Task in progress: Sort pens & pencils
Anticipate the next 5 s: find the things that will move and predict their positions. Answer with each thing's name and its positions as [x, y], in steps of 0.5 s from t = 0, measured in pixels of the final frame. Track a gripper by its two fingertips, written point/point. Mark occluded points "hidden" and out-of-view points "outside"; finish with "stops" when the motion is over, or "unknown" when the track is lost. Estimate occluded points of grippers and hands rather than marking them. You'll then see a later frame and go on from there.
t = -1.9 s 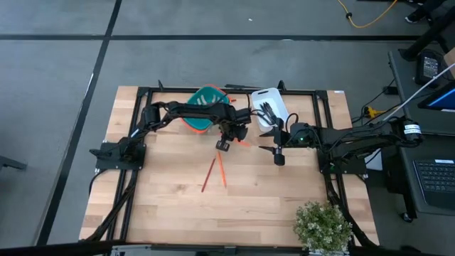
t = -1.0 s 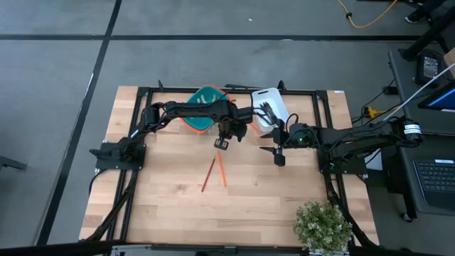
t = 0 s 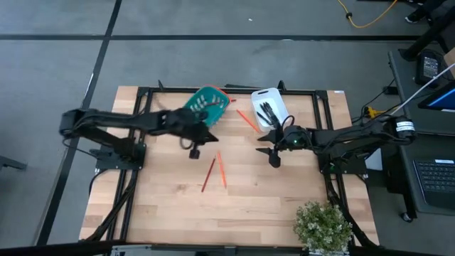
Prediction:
robot's left gripper: [218, 141]/[218, 141] [207, 141]/[207, 141] [206, 140]/[206, 142] [205, 132]/[205, 137] stops
robot's right gripper: [256, 149]/[257, 140] [242, 137]/[244, 128] [241, 129]/[243, 121] [243, 122]/[246, 114] [244, 119]/[247, 111] [241, 120]/[244, 113] [243, 121]/[245, 114] [244, 123]/[246, 116] [245, 126]/[247, 120] [246, 125]/[248, 121] [246, 128]/[246, 126]

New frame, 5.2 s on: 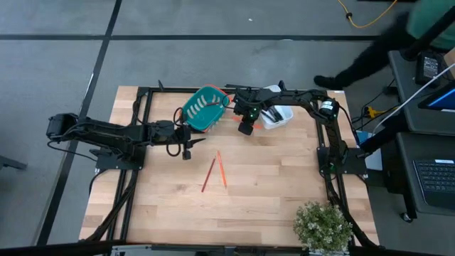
orange pencil: [247, 123] [239, 132] [235, 138] [233, 142] [232, 143] [232, 144] [231, 144] [230, 146] [228, 149] stops
robot's left gripper: [205, 133]/[206, 138] [206, 133]/[206, 138] [197, 131]/[197, 136] [191, 137]/[191, 142] [191, 137]/[191, 142] [191, 137]/[191, 142] [191, 137]/[191, 142] [191, 138]/[191, 143] [190, 139]/[191, 144] [200, 140]/[200, 145] [209, 139]/[209, 144]
robot's right gripper: [246, 129]/[246, 128] [239, 136]/[239, 136] [236, 143]/[236, 143] [235, 146]/[235, 145] [234, 150]/[235, 148] [234, 150]/[234, 149] [233, 149]/[233, 148] [227, 147]/[227, 147] [226, 148]/[226, 147] [225, 137]/[225, 136] [227, 137]/[227, 136]

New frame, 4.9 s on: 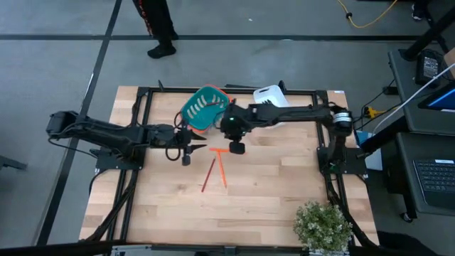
robot's left gripper: [207, 140]/[207, 145] [221, 143]/[221, 148] [226, 153]/[225, 158] [227, 149]/[227, 153] [226, 147]/[225, 151] [226, 148]/[225, 152] [225, 149]/[225, 154] [224, 151]/[223, 155] [225, 151]/[225, 155] [224, 153]/[223, 155] [224, 155]/[224, 155]
robot's right gripper: [226, 139]/[226, 138] [235, 135]/[235, 133] [246, 138]/[246, 137] stops

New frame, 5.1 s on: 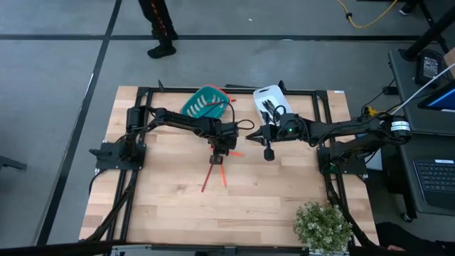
orange pencil: [227, 151] [225, 151] [223, 154] [224, 144] [226, 139] [226, 138] [227, 138] [227, 138] [228, 139] [225, 143] [225, 145]
robot's left gripper: [224, 155]/[224, 155] [224, 155]/[224, 155] [222, 155]/[222, 155] [223, 151]/[223, 151] [229, 139]/[228, 142] [227, 135]/[227, 139] [226, 135]/[225, 139] [227, 136]/[226, 139] [224, 141]/[223, 144] [222, 147]/[222, 147] [222, 149]/[222, 149]

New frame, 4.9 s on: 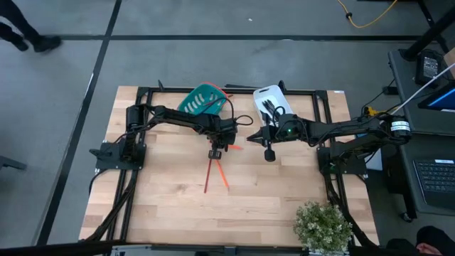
orange pencil: [225, 145] [224, 146] [223, 149] [221, 146] [219, 134] [213, 123] [208, 111] [203, 102] [202, 101] [202, 105] [201, 105]
robot's left gripper: [222, 149]/[222, 149] [222, 148]/[222, 149] [222, 149]/[222, 149] [219, 146]/[219, 147] [216, 134]/[216, 134] [211, 125]/[211, 126] [205, 112]/[205, 112] [201, 102]/[201, 103] [200, 101]/[201, 102] [200, 105]/[200, 106] [200, 106]/[200, 106]

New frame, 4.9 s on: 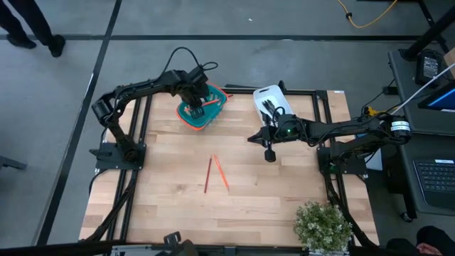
orange pencil: [202, 105] [200, 109] [201, 110] [201, 113] stops
robot's left gripper: [200, 106]/[200, 106] [199, 109]/[199, 110] [200, 112]/[201, 112] [200, 111]/[200, 112] [200, 110]/[200, 112] [196, 112]/[197, 114] [205, 110]/[206, 112] [198, 133]/[200, 135] [207, 169]/[208, 171] [208, 180]/[209, 181] [209, 165]/[210, 167]
robot's right gripper: [248, 141]/[248, 140] [248, 141]/[248, 140] [248, 141]/[248, 140] [248, 141]/[248, 140] [248, 141]/[248, 140] [248, 141]/[248, 140] [248, 141]/[248, 140] [249, 147]/[249, 146] [250, 163]/[250, 162] [250, 169]/[250, 168] [250, 169]/[250, 168]

